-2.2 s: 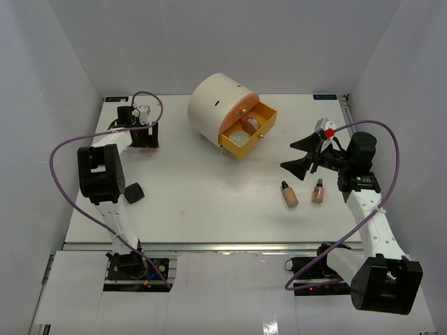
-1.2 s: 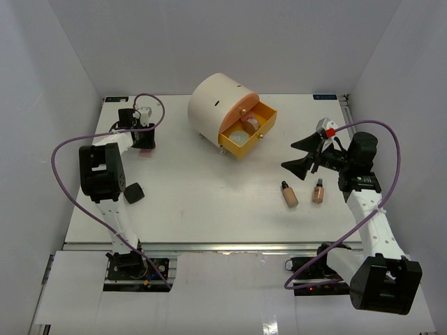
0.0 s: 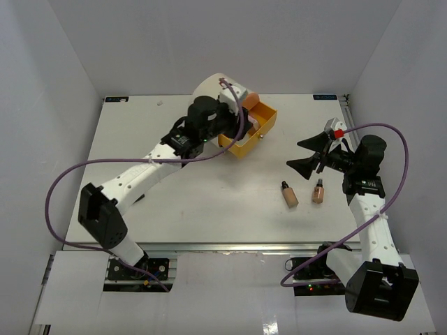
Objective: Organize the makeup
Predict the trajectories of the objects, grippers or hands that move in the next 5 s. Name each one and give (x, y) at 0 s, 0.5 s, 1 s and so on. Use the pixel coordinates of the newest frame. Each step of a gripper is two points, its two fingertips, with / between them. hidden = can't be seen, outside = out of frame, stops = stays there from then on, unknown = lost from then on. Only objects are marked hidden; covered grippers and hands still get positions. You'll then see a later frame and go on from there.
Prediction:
black square compact: (133, 193) hidden hidden hidden hidden hidden (133, 193) (133, 193) (134, 192) (135, 191) (206, 150)
robot's left gripper: (239, 115)/(252, 123) (245, 117)/(256, 127) (243, 116)/(260, 133) (220, 116)/(242, 131) (186, 147)/(206, 155) (182, 145)/(203, 152) (135, 168)/(155, 157) (128, 200)/(145, 185) (124, 206)/(142, 192) (127, 197)/(142, 186) (191, 153)/(207, 151)
robot's right gripper: (287, 160)/(297, 143) (288, 160)/(298, 142) (288, 160)/(298, 142) (289, 158)/(301, 142) (279, 152)/(289, 143) (274, 143)/(278, 141) (268, 148)/(273, 143) (262, 161)/(273, 144) (262, 163)/(271, 146) (262, 166)/(271, 150) (273, 160)/(285, 144)

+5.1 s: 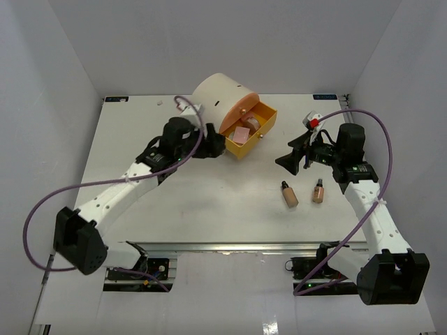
black square compact: (217, 144) (254, 115) hidden hidden (240, 133) (240, 133) (240, 133) (238, 132) hidden hidden hidden
yellow drawer: (248, 130) (248, 130) (247, 130) (247, 130) (247, 130) (247, 130) (247, 130) (245, 128) (236, 123) stops
robot's left gripper: (207, 143)/(224, 144) (235, 115)/(253, 122) (234, 117)/(254, 128) (230, 116)/(252, 127) (159, 131)/(181, 131) (154, 145)/(176, 144) (184, 91)/(202, 92) (194, 91)/(209, 93) (198, 94)/(212, 97) stops
robot's right gripper: (275, 159)/(287, 144) (286, 157)/(300, 143) (288, 156)/(303, 143) (287, 157)/(300, 145) (278, 152)/(278, 152) (270, 146)/(270, 146) (268, 145)/(268, 145) (264, 144)/(264, 144) (244, 125)/(244, 125) (247, 132)/(248, 132) (247, 136)/(253, 136)

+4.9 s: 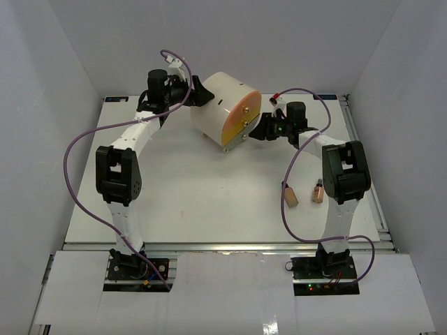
glossy peach foundation bottle: (318, 192) (318, 192) (318, 192) (318, 192) (318, 192) (318, 192) (318, 192) (318, 192) (319, 188) (320, 182) hidden
grey-green drawer: (240, 133) (240, 133) (242, 134) (249, 137) stops
robot's left gripper: (199, 94)/(214, 97) (199, 94)/(214, 97) (199, 95)/(214, 97) (197, 96)/(213, 96) (171, 77)/(192, 78) (178, 145)/(195, 149) (176, 145)/(193, 151) stops
robot's right gripper: (249, 135)/(254, 134) (243, 137)/(248, 137) (245, 138)/(247, 139) (260, 148)/(265, 149) (266, 145)/(278, 141) (297, 168)/(319, 159) (309, 195)/(324, 191) (312, 198)/(326, 196) (313, 198)/(323, 197) (298, 169)/(305, 164) (263, 145)/(262, 135)

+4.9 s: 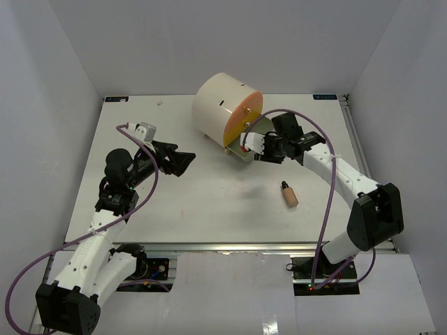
tan foundation bottle with black cap: (289, 195) (289, 195) (289, 195) (289, 195) (289, 195) (289, 195) (284, 194) (274, 187) hidden hidden (254, 142)
robot's left gripper: (178, 145)/(195, 154) (176, 144)/(194, 153) (182, 146)/(197, 156) (239, 180)/(247, 185) (273, 191)/(295, 192) (279, 189)/(301, 189) (282, 194)/(292, 194) (270, 186)/(279, 189) (255, 136)/(264, 140) (249, 129)/(257, 134) (246, 126)/(261, 136)
robot's right gripper: (267, 157)/(267, 147) (258, 139)/(255, 129) (259, 139)/(259, 122) (300, 163)/(314, 160) (312, 158)/(327, 157) stops

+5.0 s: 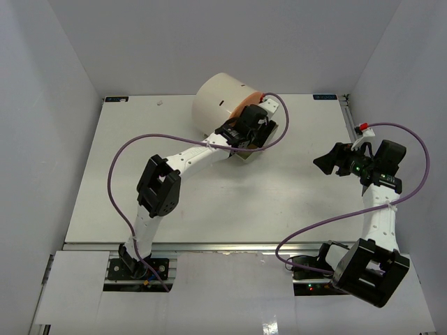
tan foundation bottle with black cap: (254, 142) (254, 141) (254, 141) (254, 141) (252, 140) hidden hidden hidden (245, 144) stops
robot's left gripper: (246, 126)/(261, 136) (246, 115)/(255, 121) (183, 132)/(207, 140) (163, 147)/(187, 153) (161, 146)/(186, 152) (161, 146)/(186, 152) (161, 146)/(186, 152) (161, 146)/(186, 152) (169, 139)/(193, 145) (191, 88)/(209, 89) (196, 89)/(212, 91)
robot's right gripper: (314, 160)/(329, 158) (312, 162)/(322, 160) (267, 157)/(280, 145) (247, 141)/(259, 129) (251, 139)/(259, 131) (253, 137)/(257, 133) (247, 144)/(249, 139) (241, 147)/(249, 132) (274, 134)/(276, 133) (277, 150)/(278, 150) (274, 157)/(275, 158)

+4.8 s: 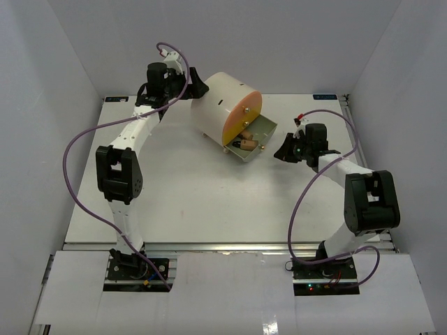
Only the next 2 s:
grey-green drawer: (251, 138) (247, 135) (239, 131) stops
robot's left gripper: (191, 88)/(208, 88) (200, 92)/(214, 95) (200, 92)/(213, 95) (175, 76)/(194, 74) (167, 144)/(185, 152)
robot's right gripper: (275, 155)/(276, 155) (256, 146)/(257, 146) (244, 136)/(245, 137) (271, 136)/(282, 133) (286, 159)/(306, 150)

